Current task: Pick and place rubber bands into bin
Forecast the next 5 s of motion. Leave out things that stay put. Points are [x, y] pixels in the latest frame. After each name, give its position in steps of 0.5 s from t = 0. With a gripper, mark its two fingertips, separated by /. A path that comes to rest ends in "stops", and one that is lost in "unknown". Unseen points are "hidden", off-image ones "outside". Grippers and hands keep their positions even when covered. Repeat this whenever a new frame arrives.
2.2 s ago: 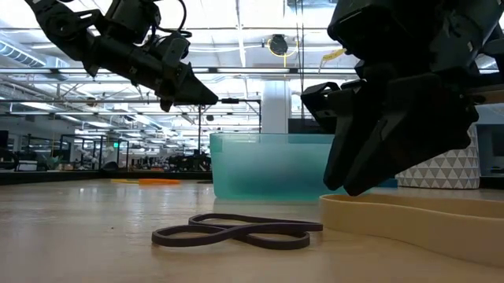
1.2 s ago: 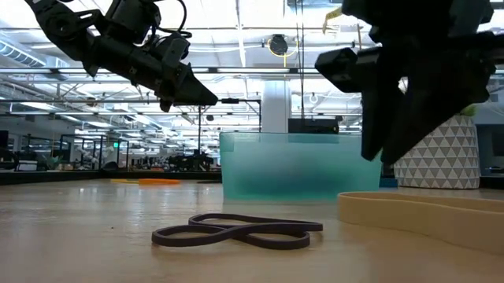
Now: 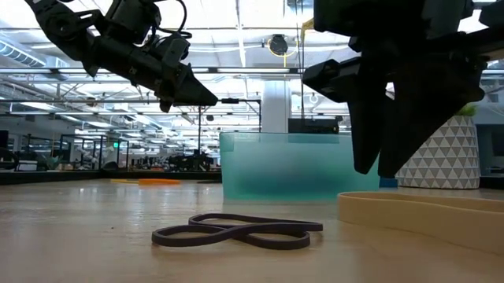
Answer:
wide tan rubber band: [437, 219] [437, 219] [437, 220] [421, 177] [341, 102] [299, 110] hidden hidden hidden hidden hidden
robot's left gripper: [217, 102]/[218, 100] [217, 102]/[218, 100] [217, 102]/[218, 100] [217, 102]/[218, 100] [217, 102]/[218, 100] [217, 103]/[218, 101] [216, 104]/[217, 102] [216, 104]/[217, 102] [216, 104]/[217, 102] [217, 103]/[218, 101] [227, 71]/[227, 68]
robot's right gripper: [376, 179]/[358, 175] [367, 172]/[329, 166] [378, 216]/[346, 207] [338, 164]/[337, 163] [277, 32]/[277, 32] [274, 87]/[274, 87] [295, 138]/[295, 138] [295, 138]/[295, 138] [292, 130]/[292, 130] [322, 90]/[316, 94] [370, 125]/[361, 124]

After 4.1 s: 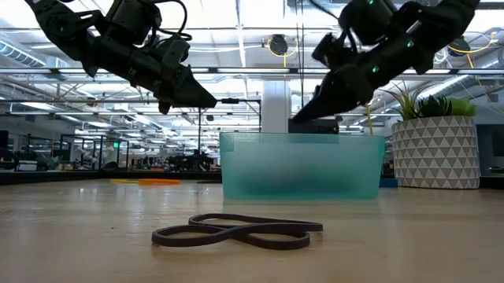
robot's left gripper: [216, 104]/[217, 102] [219, 97]/[220, 95] [227, 71]/[227, 68] [227, 70]/[227, 67] [225, 80]/[227, 65] [238, 63]/[234, 48] [291, 26]/outside [301, 111]/[270, 99] [284, 187]/[242, 194] [286, 209]/[260, 215] [274, 217]/[246, 224]
robot's right gripper: [293, 120]/[292, 121] [337, 100]/[328, 103] [381, 128]/[370, 128] [403, 96]/[387, 101] [410, 93]/[394, 99] [410, 93]/[393, 98] [410, 93]/[393, 98] [410, 93]/[393, 98] stops

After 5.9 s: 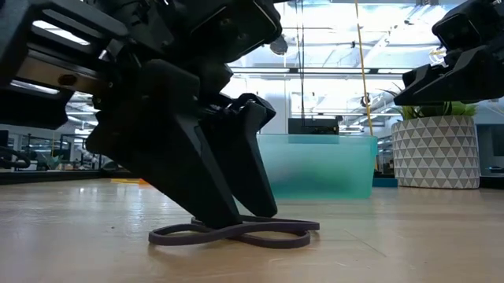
dark purple rubber band: [235, 232] [232, 232] [232, 233] [240, 220] [256, 191] [295, 67] [287, 114] hidden hidden hidden hidden
robot's left gripper: [247, 232]/[208, 248] [239, 236]/[238, 236] [250, 226]/[249, 227] [266, 185]/[266, 185] [286, 117]/[286, 117] outside [281, 67]/[281, 67] [281, 130]/[281, 130] [281, 154]/[282, 154] [286, 150]/[287, 150] [280, 124]/[283, 124]

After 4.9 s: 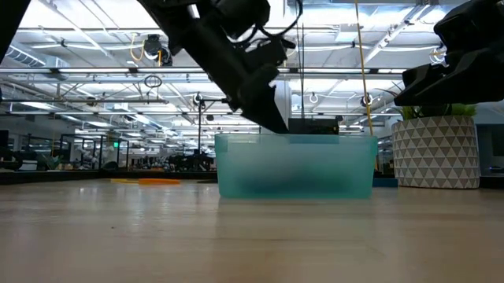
robot's left gripper: [283, 131]/[285, 131] [246, 96]/[255, 90] [183, 121]/[195, 119] [177, 123]/[189, 122] [131, 148]/[145, 151] [119, 165]/[136, 169] [130, 167]/[142, 171] [136, 166]/[137, 172] [140, 168]/[135, 173] [133, 180]/[129, 186] [130, 185]/[128, 189]

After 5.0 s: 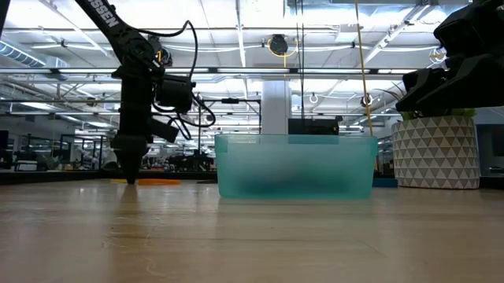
robot's left gripper: [130, 185]/[128, 189] [130, 187]/[130, 187] [143, 175]/[143, 175] [144, 166]/[145, 166] [145, 166]/[146, 167] [143, 166]/[143, 170] [146, 168]/[141, 173] [145, 170]/[141, 174] [139, 185]/[134, 189] stops

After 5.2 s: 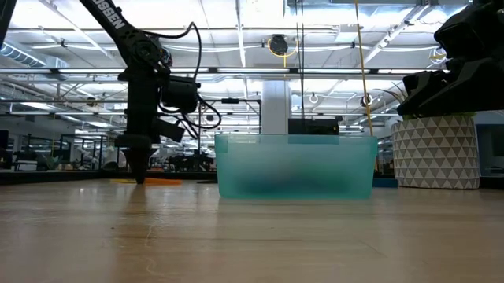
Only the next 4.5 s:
thin yellow rubber band: [135, 181] [157, 170] [185, 153] [232, 114] [254, 100] [250, 116] [247, 131] [245, 146] hidden hidden
orange rubber band: [162, 182] [171, 179] [180, 179] [187, 182] stops
robot's left gripper: [136, 186]/[136, 186] [149, 163]/[149, 163] [196, 121]/[196, 121] [232, 70]/[232, 70] [271, 42]/[271, 42] [258, 90]/[258, 90] [243, 131]/[243, 131] [240, 136]/[240, 136] [244, 133]/[244, 132] [245, 132]/[245, 132]

